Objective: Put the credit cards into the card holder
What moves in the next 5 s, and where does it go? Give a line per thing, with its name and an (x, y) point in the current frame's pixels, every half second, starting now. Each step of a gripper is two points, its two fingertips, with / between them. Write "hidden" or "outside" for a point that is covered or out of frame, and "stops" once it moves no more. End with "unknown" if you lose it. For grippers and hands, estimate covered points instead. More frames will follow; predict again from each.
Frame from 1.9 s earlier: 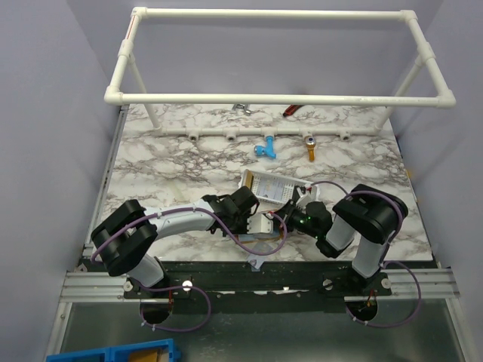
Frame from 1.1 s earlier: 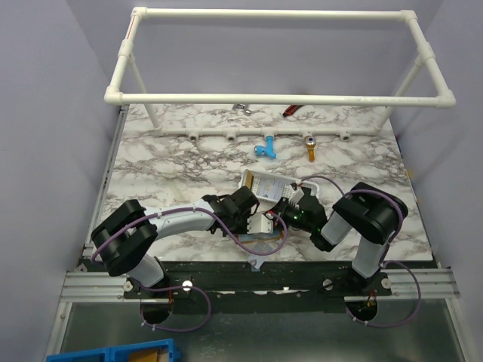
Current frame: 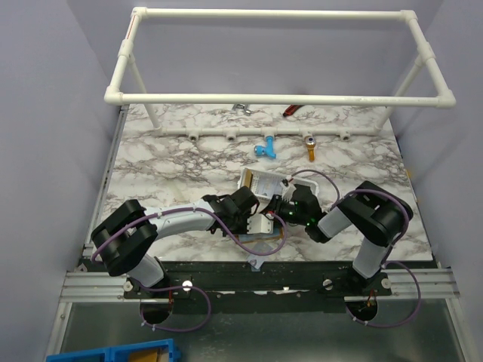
robot's left gripper: (235, 229)/(235, 230) (235, 229)/(235, 230) (235, 229)/(235, 229) (235, 229)/(235, 229) (235, 229)/(235, 230) (235, 230)/(235, 230) (235, 231)/(235, 231) (231, 200)/(232, 207) (237, 164)/(246, 191) (247, 163)/(260, 186) (263, 165)/(275, 183)
robot's right gripper: (253, 218)/(255, 219) (252, 216)/(261, 218) (250, 219)/(258, 220) (250, 223)/(260, 223) (257, 227)/(263, 227) (248, 234)/(255, 233) (249, 231)/(257, 229) (253, 196)/(269, 196) (285, 178)/(304, 183) (294, 177)/(307, 182) (291, 181)/(303, 185)

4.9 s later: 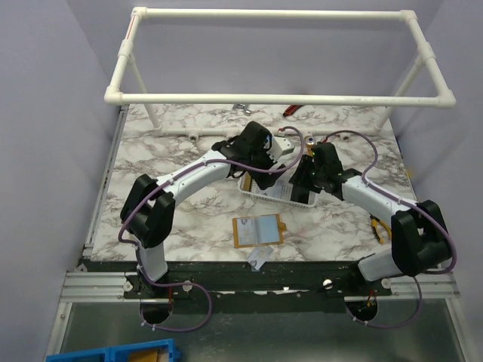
robot's left gripper: (261, 166)/(273, 184) (271, 163)/(283, 180) (278, 178)/(290, 191) (287, 189)/(297, 196) (291, 189)/(297, 193) (286, 191)/(295, 197) (286, 191)/(294, 197) (286, 191)/(295, 197) (288, 191)/(293, 194) (289, 191)/(293, 194) (291, 193)/(296, 197)
robot's right gripper: (292, 180)/(303, 185) (292, 180)/(302, 185) (298, 185)/(309, 190) (309, 188)/(310, 189) (311, 193)/(311, 193) (309, 194)/(309, 194) (306, 192)/(306, 192) (302, 191)/(302, 191) (304, 194)/(308, 196) (300, 189)/(312, 195) (301, 188)/(312, 193)

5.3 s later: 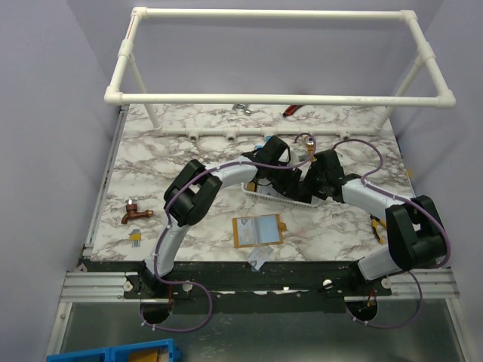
white plastic basket tray: (281, 189) (282, 189) (284, 189) (285, 189) (285, 190) (287, 191) (287, 191) (289, 192) stops
black credit card: (304, 193) (305, 193) (306, 193) (306, 194) (307, 195) (308, 196) (308, 197) (309, 198) (312, 198) stops
robot's left gripper: (295, 196)/(299, 199) (295, 196)/(299, 199) (296, 195)/(299, 198) (295, 195)/(301, 199) (298, 193)/(299, 194) (284, 195)/(292, 200) (278, 195)/(284, 203) (266, 192)/(271, 200) stops
robot's right gripper: (301, 187)/(311, 192) (303, 190)/(306, 192) (311, 194)/(311, 194) (302, 191)/(302, 191) (303, 186)/(314, 191) (304, 189)/(321, 196) (301, 195)/(319, 198) (303, 193)/(316, 194) (309, 192)/(312, 192) (312, 189)/(318, 189) (307, 193)/(318, 193)

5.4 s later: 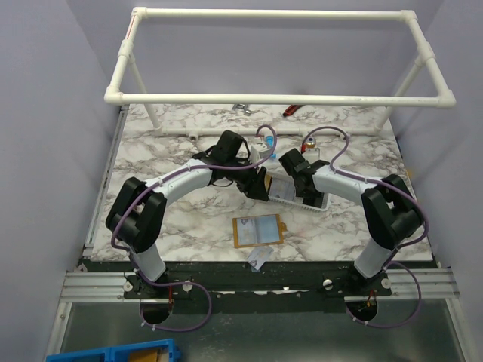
robot's left gripper: (263, 191)/(268, 198) (260, 189)/(266, 195) (255, 181)/(263, 188) (250, 179)/(258, 185) (251, 179)/(258, 185) (252, 179)/(258, 184) (250, 179)/(256, 185) (249, 179)/(255, 184) (248, 180)/(254, 186) (242, 177)/(258, 193) (254, 179)/(269, 193)
robot's right gripper: (308, 193)/(317, 193) (312, 192)/(318, 192) (312, 190)/(322, 191) (309, 193)/(320, 193) (311, 193)/(318, 193) (314, 192)/(317, 192) (322, 192)/(325, 192) (324, 197)/(326, 197) (321, 196)/(321, 196) (322, 191)/(322, 191) (320, 181)/(320, 181)

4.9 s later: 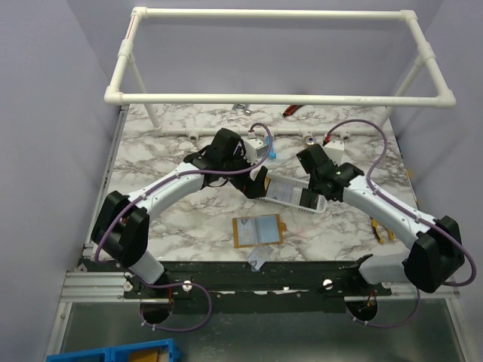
black credit card: (309, 198) (295, 173) (274, 183) (266, 183) (264, 181) (264, 183) (263, 186) (263, 189) (263, 192) (262, 196) (262, 199)
black credit card: hidden hidden (269, 184) (266, 182) (264, 180) (262, 182) (261, 184) (260, 186) stops
robot's left gripper: (250, 179)/(266, 194) (266, 183)/(275, 190) (270, 189)/(272, 192) (266, 184)/(266, 184) (263, 183)/(263, 183) (262, 181)/(260, 183) (261, 181)/(259, 182) (260, 181)/(259, 182) (259, 181)/(258, 182) (258, 178)/(257, 178) (256, 177)/(256, 177)
robot's right gripper: (321, 183)/(321, 183) (299, 170)/(299, 170) (276, 180)/(276, 180) (271, 179)/(271, 179) (263, 180)/(263, 180) (264, 182)/(264, 182) (262, 186)/(262, 186) (264, 186)/(264, 186) (261, 190)/(261, 190) (263, 194)/(263, 194) (263, 197)/(263, 197)

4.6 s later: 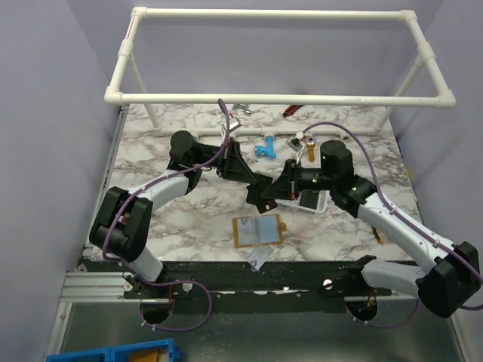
black credit card: (262, 198) (262, 199) (264, 209) (276, 201) (300, 199) (304, 200) (298, 213) (292, 222) (286, 228) stops
black credit card: (260, 189) (259, 189) (246, 172) (257, 167) (296, 189) (302, 195) (307, 238) (308, 249) stops
black credit card: (309, 198) (309, 198) (309, 198) (309, 198) hidden (302, 214) (298, 226) (298, 230) stops
robot's left gripper: (257, 177)/(257, 178) (256, 176)/(256, 177) (242, 161)/(242, 161) (252, 158)/(252, 158) (299, 178)/(300, 178) (302, 186)/(302, 186) (289, 190)/(301, 196) (259, 194)/(268, 203) (240, 213)/(245, 219) (237, 218)/(241, 223) (235, 221)/(239, 225)
robot's right gripper: (263, 194)/(263, 194) (262, 197)/(262, 197) (264, 207)/(264, 207) (276, 200)/(276, 200) (306, 196)/(306, 196) (306, 207)/(306, 207) (296, 216)/(296, 216) (286, 217)/(286, 217) (285, 227)/(285, 227) stops

